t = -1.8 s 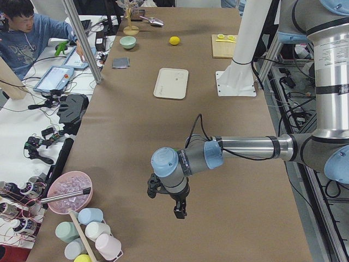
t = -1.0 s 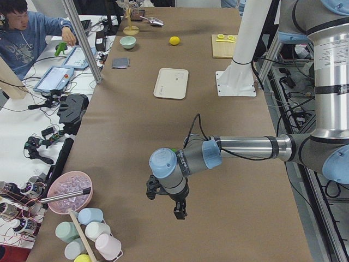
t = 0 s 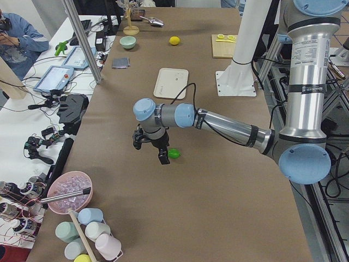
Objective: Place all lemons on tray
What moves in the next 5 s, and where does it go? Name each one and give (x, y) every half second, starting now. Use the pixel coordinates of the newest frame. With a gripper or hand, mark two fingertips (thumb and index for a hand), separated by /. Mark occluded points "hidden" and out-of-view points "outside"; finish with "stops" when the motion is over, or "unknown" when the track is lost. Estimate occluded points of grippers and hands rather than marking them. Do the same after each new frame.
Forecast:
green lemon: (174, 153) (174, 153) (174, 153) (174, 153) (174, 153) (174, 153) (174, 151) (173, 140) (169, 113) (165, 86) (168, 88)
yellow lemon: (174, 40) (174, 40) (174, 40) (174, 40) (174, 40) (174, 40) (174, 40) (174, 40) (173, 39) (171, 38) (170, 50)
hand on the right: (5, 36)/(1, 35) (5, 37)/(1, 36) (5, 40)/(1, 41) (4, 44)/(0, 49) (4, 47)/(0, 52) stops
robot's left gripper: (168, 163)/(168, 147) (167, 152)/(167, 138) (167, 153)/(167, 139) (168, 157)/(168, 143) (173, 158)/(172, 145) (175, 159)/(175, 147) (176, 157)/(176, 149) (175, 145)/(174, 138) (165, 114)/(164, 108) (167, 90)/(165, 85) (174, 88)/(172, 84)
robot's right gripper: outside outside outside (172, 4)/(173, 0) (170, 18)/(171, 15) (173, 33)/(175, 28) (176, 39)/(177, 34) (176, 42)/(177, 36) (176, 43)/(177, 38) (174, 40)/(174, 37) (168, 46)/(169, 43)

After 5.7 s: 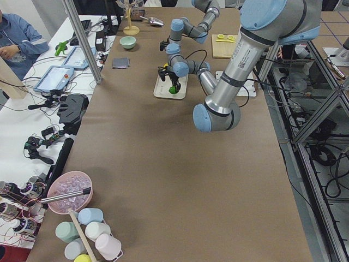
yellow lemon: (168, 67) hidden hidden hidden (172, 74) stops
hand on the right: (4, 48)/(0, 54) (4, 44)/(0, 47) (4, 40)/(0, 43) (5, 36)/(1, 38) (5, 33)/(1, 33) stops
robot's left gripper: (177, 93)/(174, 88) (175, 94)/(171, 85) (167, 107)/(164, 96) (165, 148)/(165, 134) (170, 170)/(171, 153) (171, 177)/(172, 158) (172, 185)/(172, 165) (175, 200)/(174, 179) (175, 206)/(175, 184) stops
robot's right gripper: (171, 71)/(172, 67) (174, 75)/(175, 71) (165, 66)/(167, 60) (157, 39)/(158, 34) (164, 21)/(164, 16) (172, 8)/(172, 3) (176, 5)/(176, 0) (175, 5)/outside stops

